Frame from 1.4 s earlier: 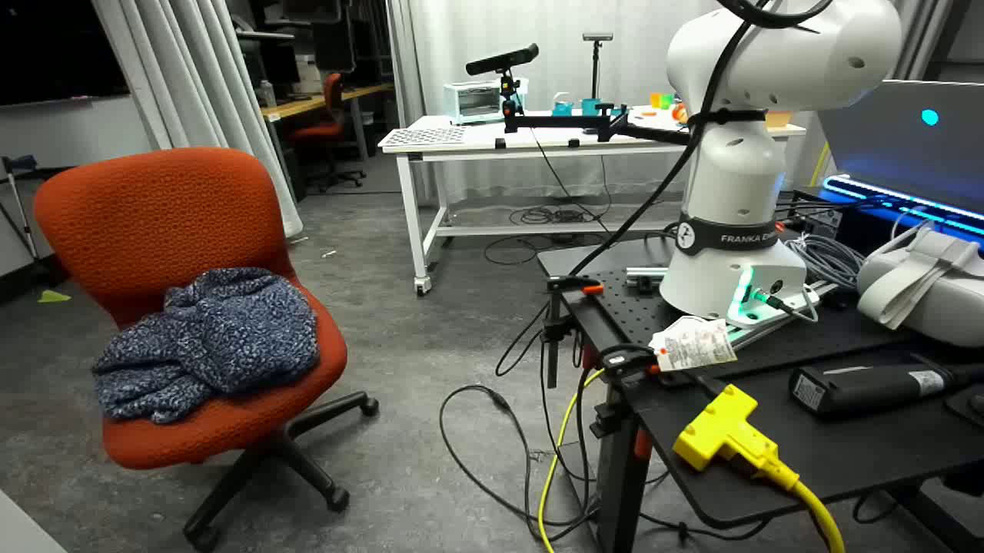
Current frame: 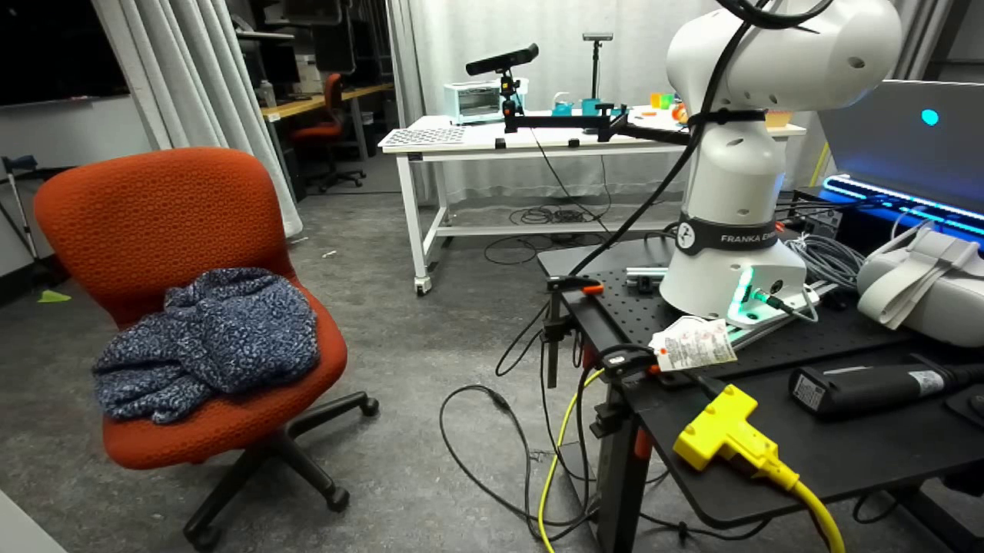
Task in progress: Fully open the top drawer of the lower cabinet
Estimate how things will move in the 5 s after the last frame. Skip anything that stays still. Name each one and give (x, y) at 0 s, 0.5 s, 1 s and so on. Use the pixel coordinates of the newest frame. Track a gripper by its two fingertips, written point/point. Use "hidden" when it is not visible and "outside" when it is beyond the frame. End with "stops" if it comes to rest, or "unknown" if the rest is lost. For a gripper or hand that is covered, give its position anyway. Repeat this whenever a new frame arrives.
gripper: (333, 68)/(312, 23) (333, 68)/(312, 26) (331, 69)/(318, 40) (331, 69)/(318, 40) (298, 90)/(282, 89) (271, 179)/(249, 206) (284, 214)/(264, 249) (293, 247)/(281, 290) (281, 324)/(269, 385) (254, 392)/(223, 466) (262, 439)/(233, 518)

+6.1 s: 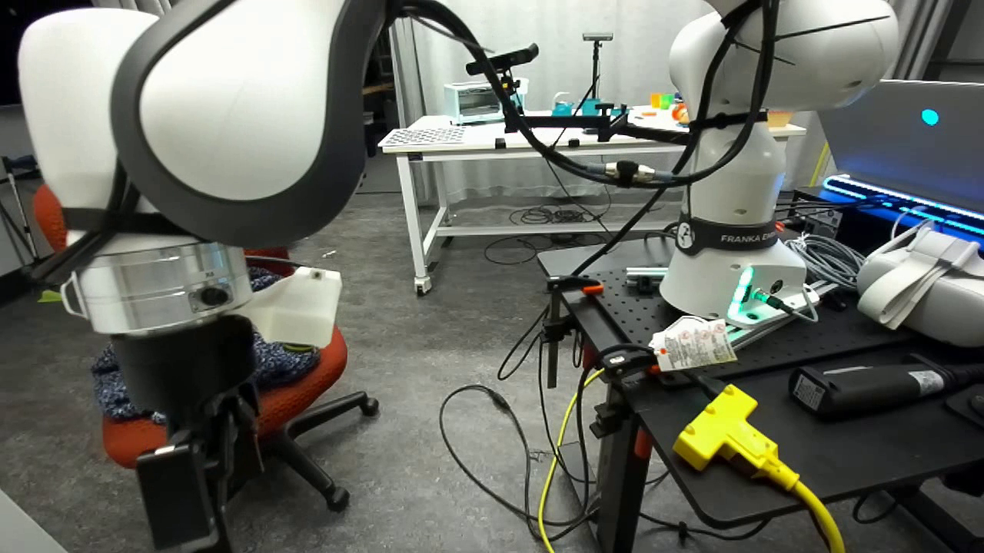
gripper: (249, 477)/outside (227, 549)/outside outside outside outside (216, 543)/outside (229, 519)/outside (264, 486)/(237, 551) (305, 464)/(299, 533) (357, 491)/outside (402, 516)/outside

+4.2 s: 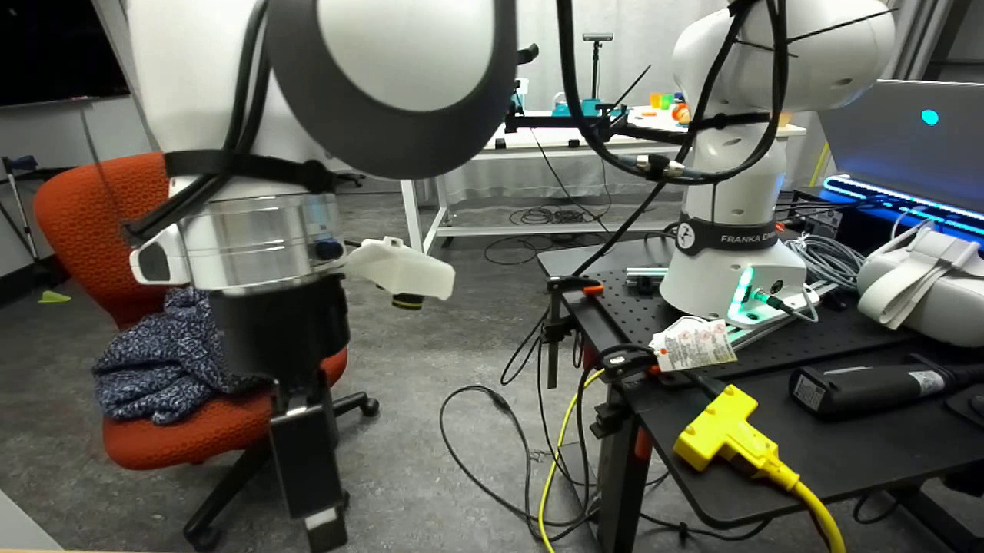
gripper: (320, 465)/(328, 540) (389, 513)/outside (402, 511)/outside (384, 488)/outside (225, 395)/(216, 454) (128, 424)/(93, 493) (127, 483)/outside (98, 507)/outside (113, 520)/outside (131, 487)/outside (140, 422)/(134, 491)

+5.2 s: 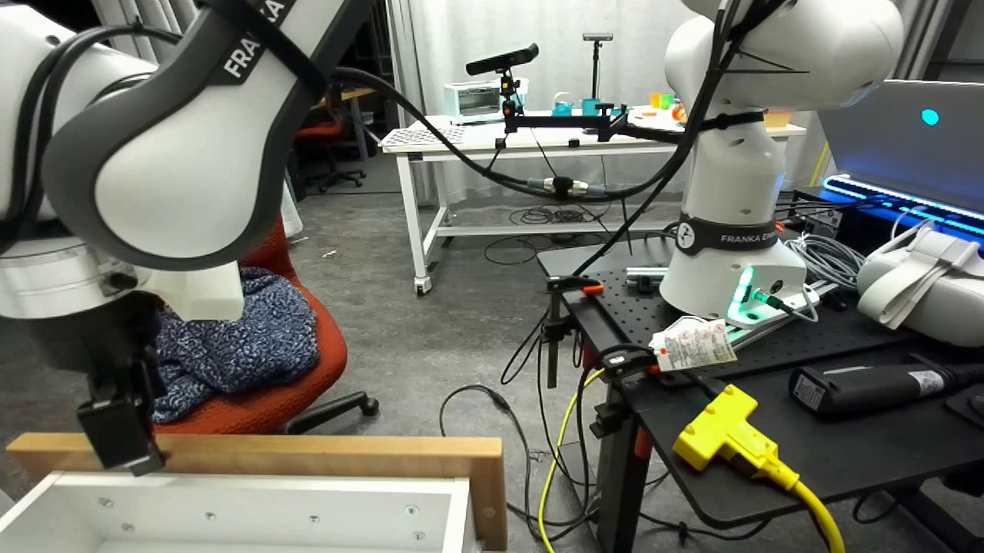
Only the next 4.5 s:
white drawer with wooden front: (258, 507) (271, 487) (284, 467) (292, 456) stops
gripper: (154, 397)/(152, 464) (246, 354)/(252, 410) (294, 321)/(305, 372) (319, 292)/(331, 343) (327, 285)/(339, 335) (320, 296)/(331, 346) (296, 312)/(310, 361) (274, 327)/(295, 373) (263, 339)/(290, 383) (261, 340)/(291, 384)

